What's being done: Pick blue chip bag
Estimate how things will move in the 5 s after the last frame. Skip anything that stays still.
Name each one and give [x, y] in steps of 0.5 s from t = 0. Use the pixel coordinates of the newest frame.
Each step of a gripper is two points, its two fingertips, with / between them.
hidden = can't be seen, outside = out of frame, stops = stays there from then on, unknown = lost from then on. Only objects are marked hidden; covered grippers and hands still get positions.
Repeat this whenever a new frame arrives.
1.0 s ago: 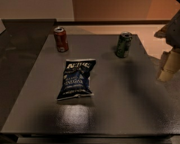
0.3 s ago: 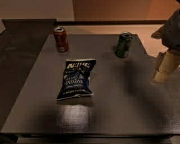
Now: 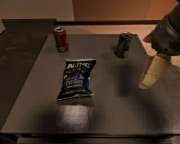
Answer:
blue chip bag: [77, 79] [77, 79] [77, 79] [77, 79] [77, 79] [77, 79] [77, 79] [77, 79] [77, 79] [76, 79] [77, 76]
robot gripper with tan fingers: [143, 87]/[144, 40] [120, 90]/[128, 45] [100, 93]/[113, 50] [86, 93]/[106, 54] [73, 93]/[102, 58] [62, 91]/[99, 61] [54, 89]/[97, 62] [58, 89]/[100, 65] [60, 90]/[100, 68] [63, 91]/[92, 74] [67, 86]/[88, 73]

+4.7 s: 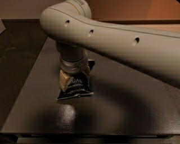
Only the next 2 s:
blue chip bag: [76, 79] [77, 74] [78, 68] [80, 56] [82, 42]
robot gripper with tan fingers: [64, 91]/[89, 76] [68, 83]/[87, 71] [73, 75]/[85, 65] [76, 65]/[86, 55] [80, 53]/[89, 43]

